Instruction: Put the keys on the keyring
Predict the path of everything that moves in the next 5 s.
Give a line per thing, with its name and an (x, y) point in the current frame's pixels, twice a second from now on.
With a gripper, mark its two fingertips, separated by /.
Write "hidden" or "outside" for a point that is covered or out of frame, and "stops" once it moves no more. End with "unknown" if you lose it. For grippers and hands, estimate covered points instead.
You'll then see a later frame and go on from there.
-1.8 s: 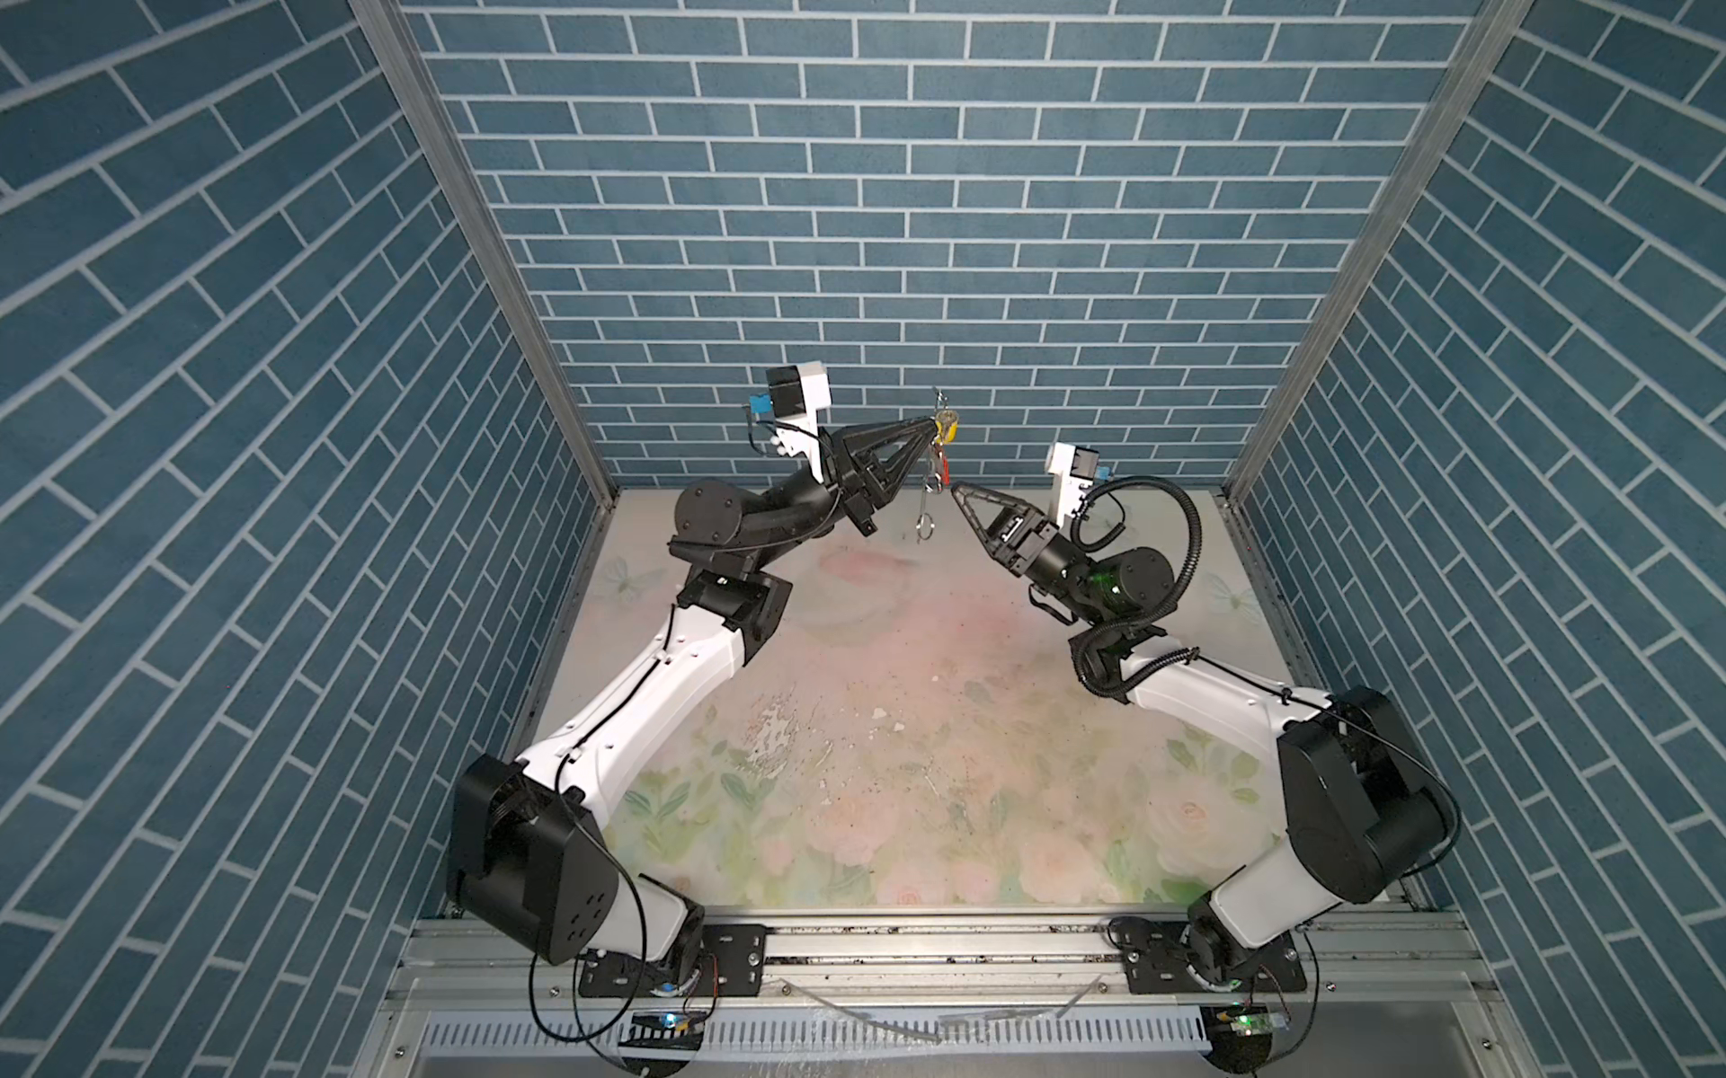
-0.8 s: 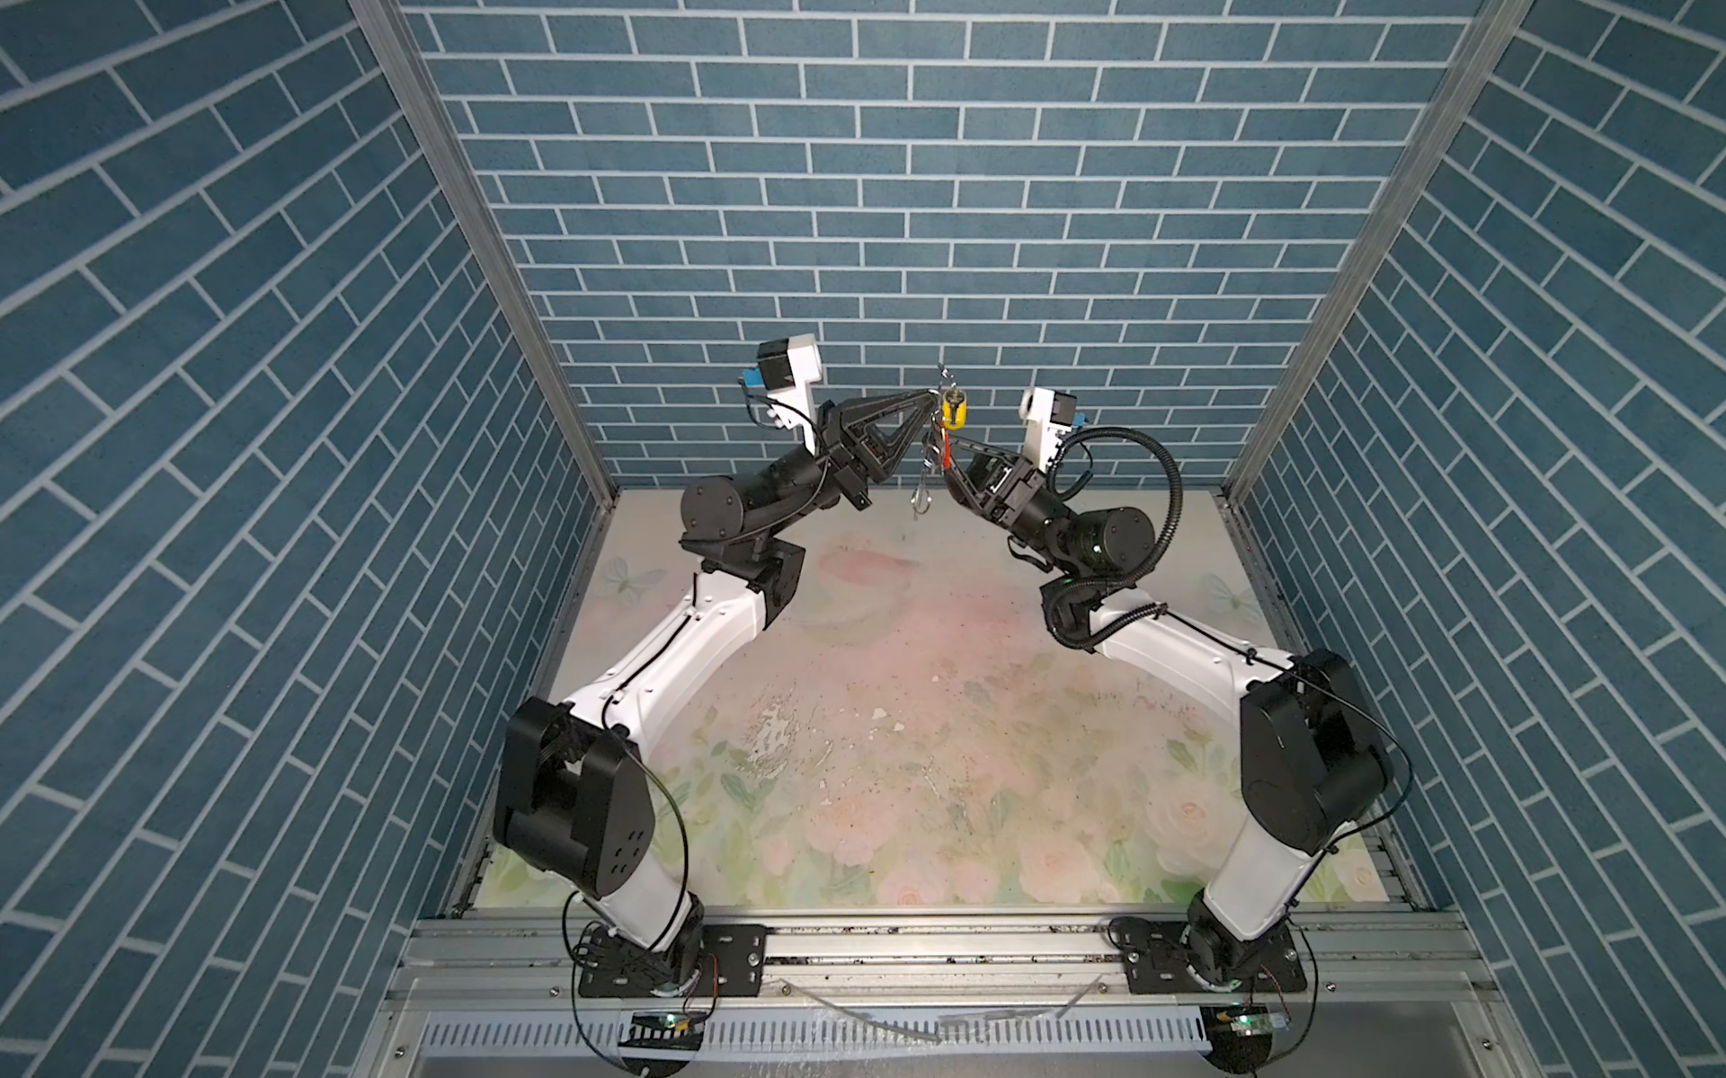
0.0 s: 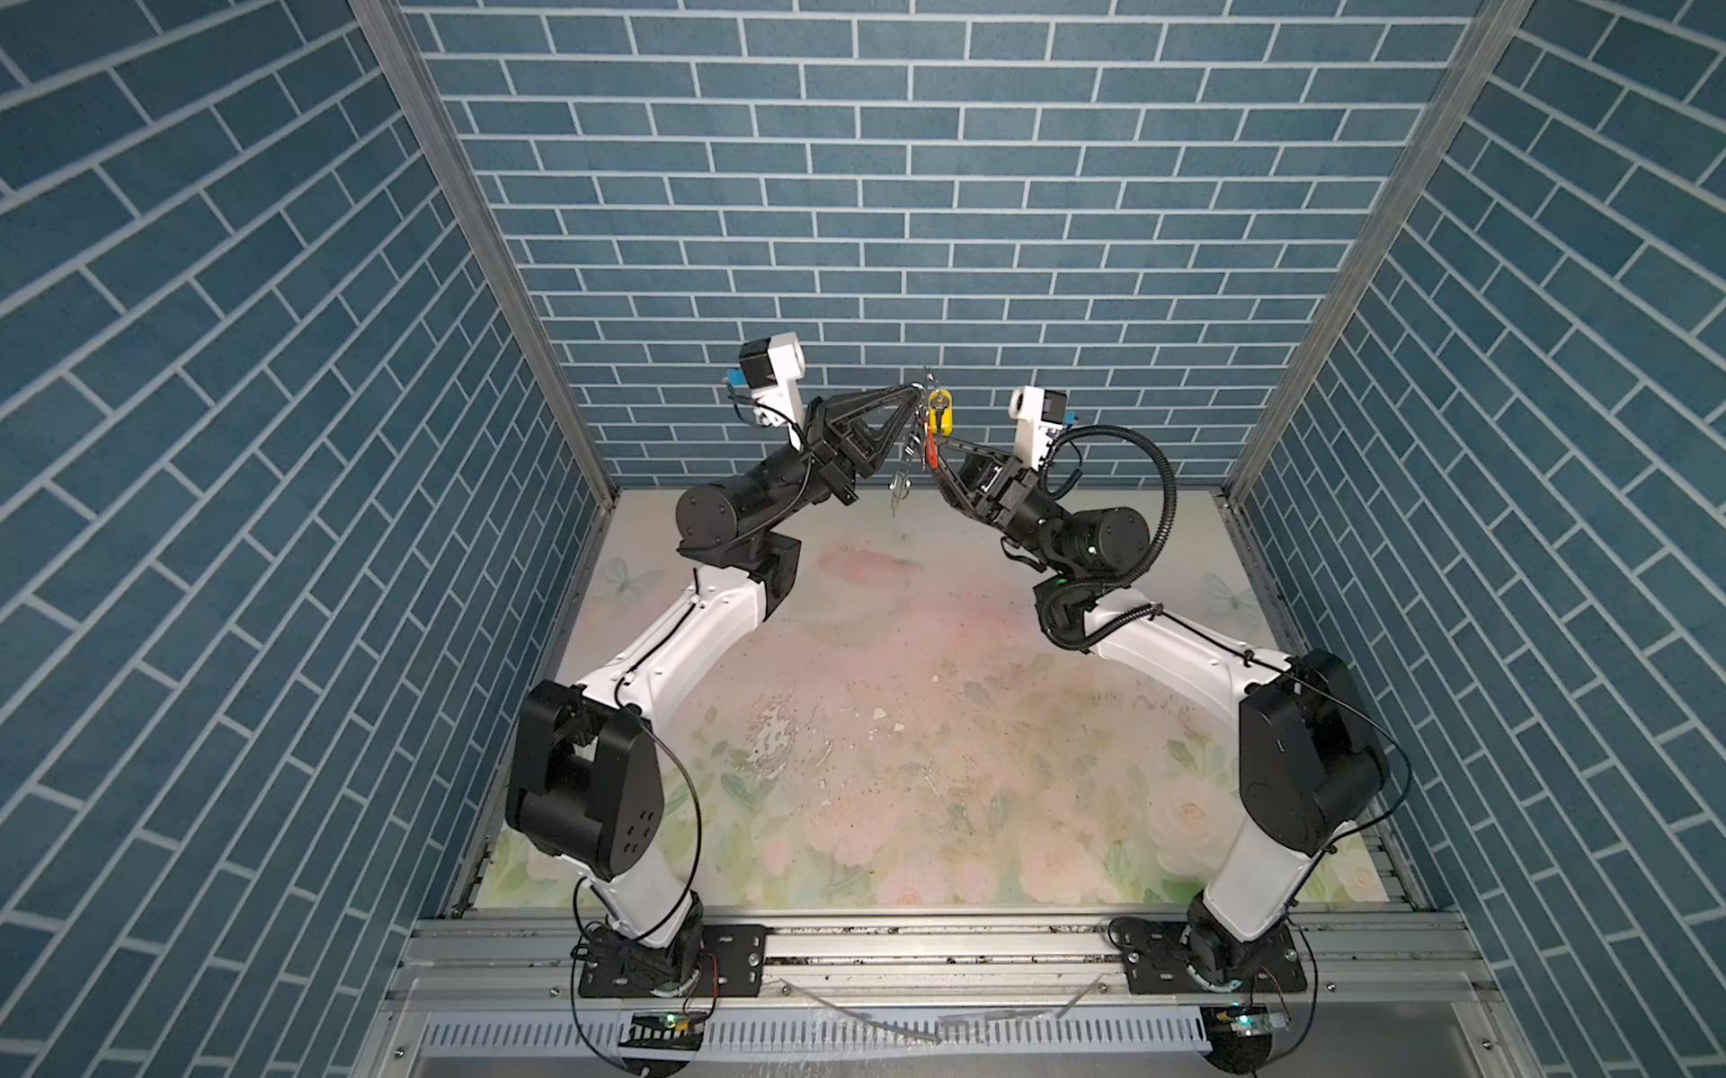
key with yellow tag: (941, 415) (937, 407) (937, 406) (935, 409) (941, 415) (950, 419) (961, 419) (966, 413) stops
robot's right gripper: (929, 439)/(918, 438) (924, 434)/(909, 435) (918, 428)/(904, 428) (913, 430)/(904, 431) (918, 439)/(913, 441) (931, 446)/(927, 446) (939, 450)/(938, 450) (959, 449)/(959, 449) stops

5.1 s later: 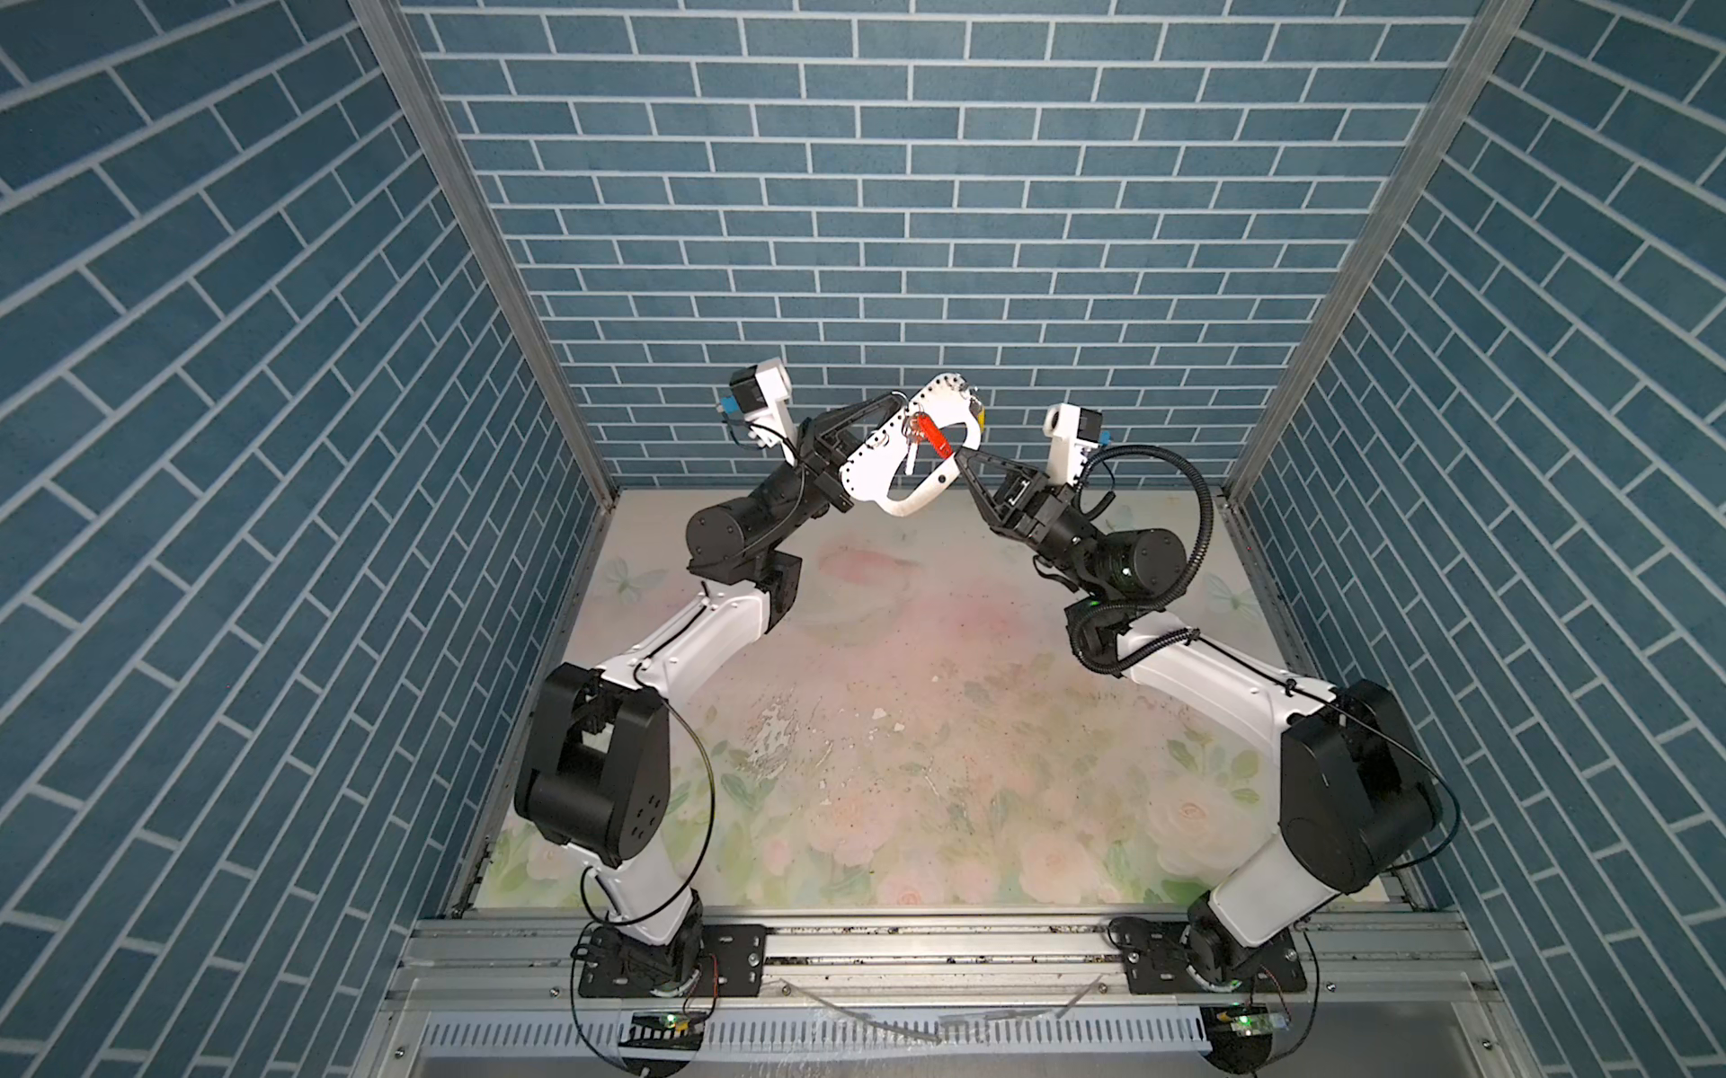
perforated metal keyring plate: (912, 445) (893, 501) (960, 584) (1048, 696) (1064, 710) (1047, 703) (989, 695) (921, 689) (898, 696) (937, 705) (976, 714)
key with red tag: (925, 437) (885, 526) (916, 586) (1023, 718) (1026, 709) (1019, 699) (964, 698) (920, 693) (885, 702) (901, 711) (917, 720)
key with yellow tag: (979, 418) (885, 482) (961, 530) (1025, 701) hidden hidden hidden hidden hidden hidden (920, 690)
robot's left gripper: (900, 402)/(900, 402) (900, 441)/(903, 447) (791, 489)/(797, 488) (807, 484)/(812, 483) (804, 479)/(811, 479) (782, 516)/(794, 515) (743, 572)/(762, 568) (733, 603)/(753, 598) (734, 620)/(754, 614) stops
robot's right gripper: (957, 454)/(956, 454) (942, 500)/(942, 500) (975, 559)/(975, 559) (1056, 671)/(1056, 671) (1065, 676)/(1065, 676) (1050, 673)/(1050, 673) (993, 668)/(993, 668) (924, 655)/(924, 655) (889, 671)/(889, 671) (954, 685)/(954, 685) (989, 682)/(989, 682)

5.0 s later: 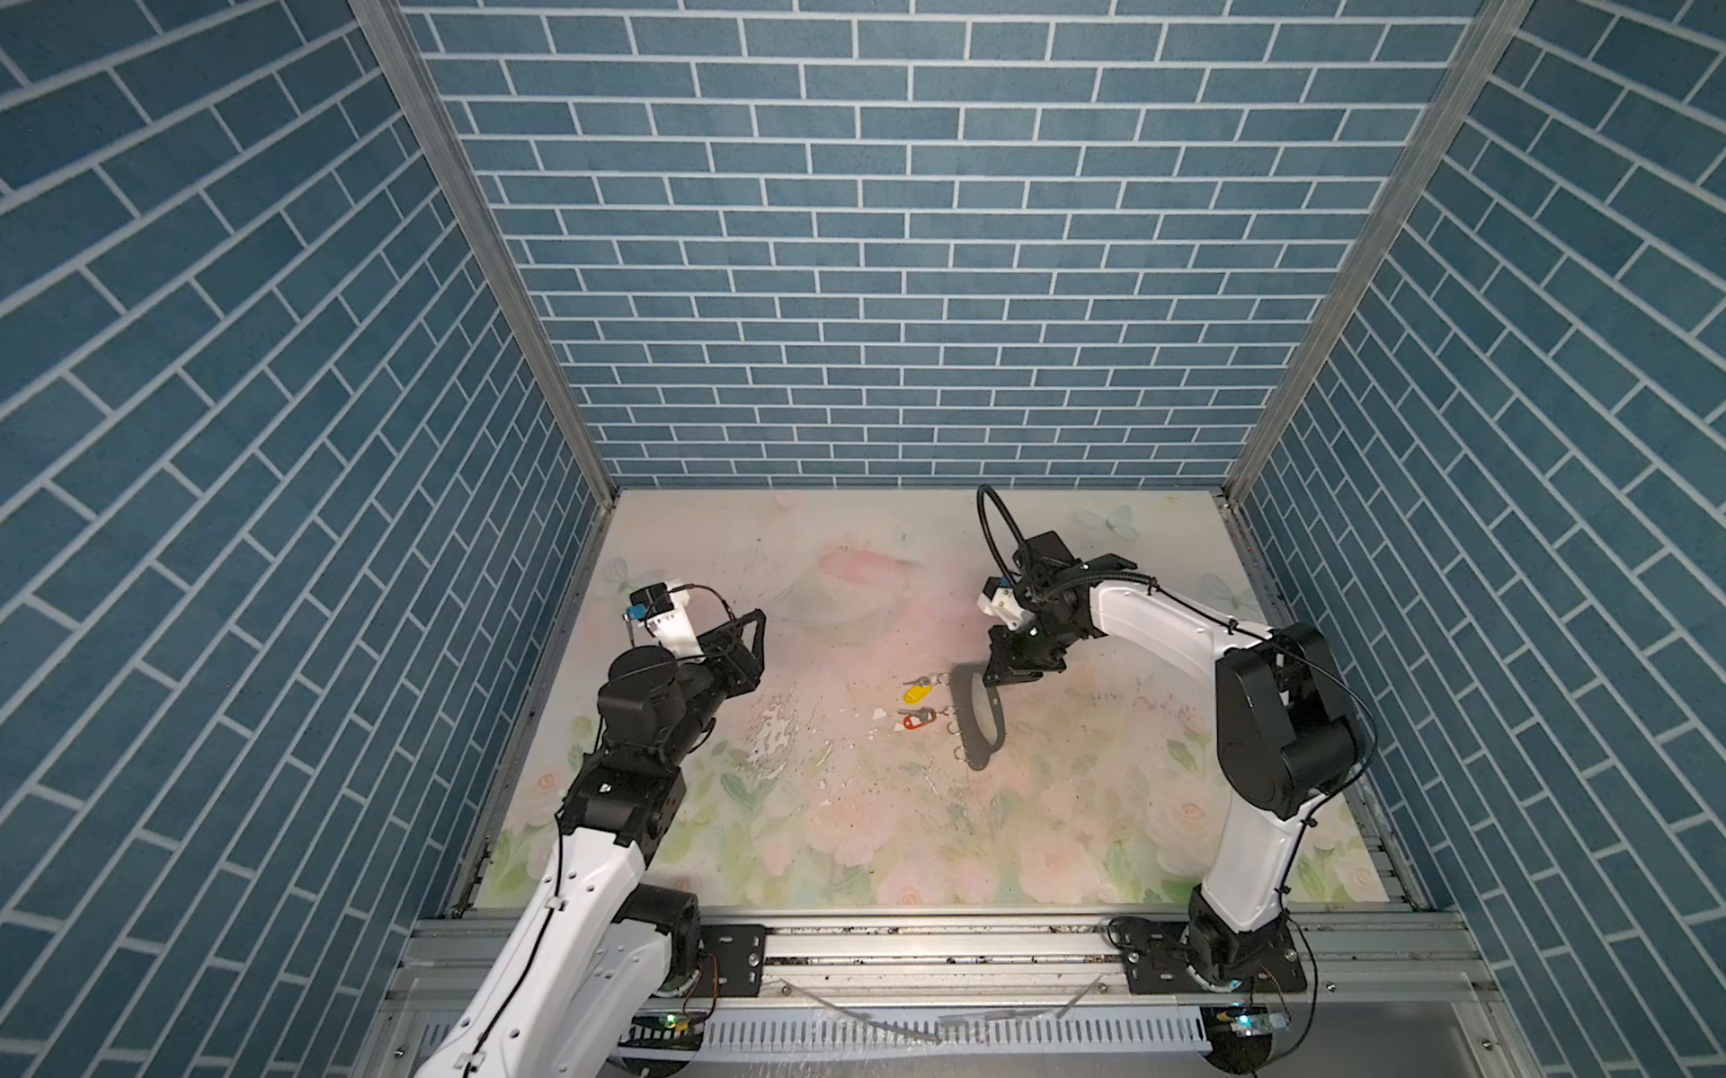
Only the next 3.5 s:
robot's left gripper: (743, 621)/(763, 614) (742, 622)/(767, 614) (712, 538)/(758, 533) (663, 552)/(739, 549) (650, 647)/(718, 641) (676, 644)/(740, 644) (677, 630)/(741, 631) (677, 630)/(741, 631)
robot's right gripper: (989, 682)/(989, 682) (1025, 689)/(1044, 688) (1072, 605)/(1136, 604) (1160, 566)/(1239, 576) (1176, 598)/(1251, 612) (1156, 638)/(1225, 646) (1145, 642)/(1208, 648) (1142, 641)/(1204, 647)

